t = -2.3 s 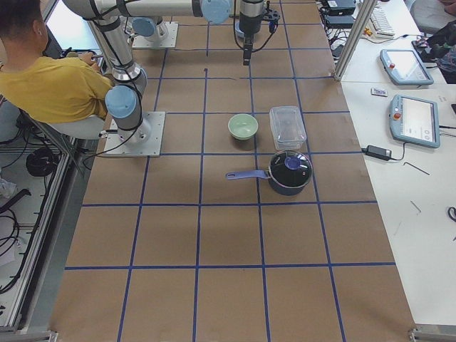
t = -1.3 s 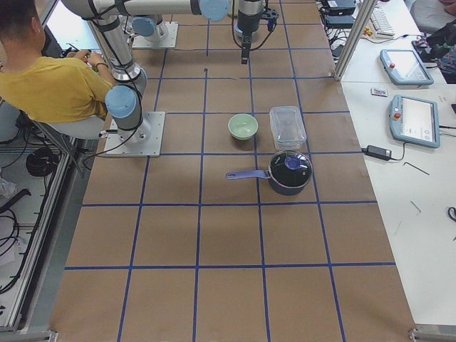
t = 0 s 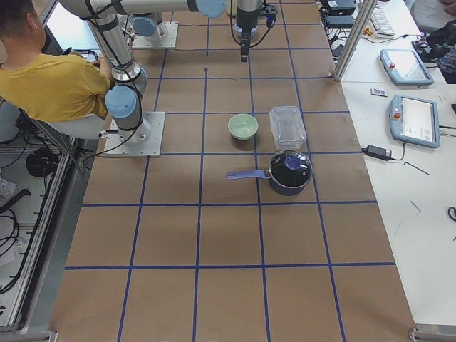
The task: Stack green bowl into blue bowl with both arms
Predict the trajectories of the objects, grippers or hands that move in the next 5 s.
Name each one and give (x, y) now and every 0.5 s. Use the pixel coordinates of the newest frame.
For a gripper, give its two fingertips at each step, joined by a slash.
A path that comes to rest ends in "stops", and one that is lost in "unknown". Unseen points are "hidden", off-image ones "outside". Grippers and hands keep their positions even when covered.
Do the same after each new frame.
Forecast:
blue bowl: (246, 30) (246, 30) (246, 30) (246, 30) hidden hidden hidden hidden hidden (251, 35) (253, 51)
robot's left gripper: outside outside outside outside outside outside/(247, 7) (247, 11)/(247, 20) (247, 22)/(246, 27) (248, 25)/(248, 26) (250, 32)/(250, 33) (249, 49)/(249, 49)
robot's right gripper: (246, 48)/(244, 61) (245, 48)/(243, 62) (245, 48)/(243, 62) (244, 47)/(243, 61) (243, 47)/(242, 61) (242, 49)/(241, 63) (252, 65)/(251, 79) (251, 86)/(250, 99) (249, 103)/(249, 117) (248, 109)/(248, 123) (248, 112)/(247, 126)

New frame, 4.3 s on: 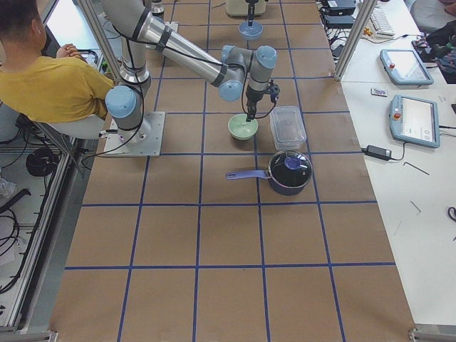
green bowl: (243, 126) (243, 126) (244, 126) (249, 124) (254, 122) (258, 101) (261, 81) (264, 69) (263, 63) (260, 63) (259, 66)
blue bowl: (251, 30) (252, 46) (254, 58) hidden hidden hidden (259, 71) stops
robot's left gripper: (250, 28)/(250, 28) (248, 43)/(248, 44) (252, 56)/(253, 56) (254, 64)/(255, 64) (258, 58)/(260, 60) (259, 25)/(263, 33) outside outside stops
robot's right gripper: (249, 107)/(248, 121) (248, 111)/(247, 125) (247, 116)/(247, 126) (248, 120)/(248, 121) (253, 113)/(253, 114) (261, 93)/(261, 94) (264, 72)/(264, 72) (269, 60)/(268, 60) (269, 57)/(269, 57) (264, 57)/(263, 57) (263, 58)/(261, 61)

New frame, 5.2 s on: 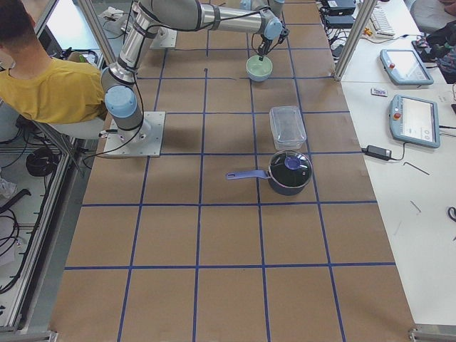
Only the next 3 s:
robot's right gripper: (265, 55)/(261, 61) (274, 45)/(267, 55) (274, 42)/(271, 54) (256, 44)/(254, 58) (244, 44)/(241, 58) (240, 47)/(237, 61) (239, 47)/(236, 60)

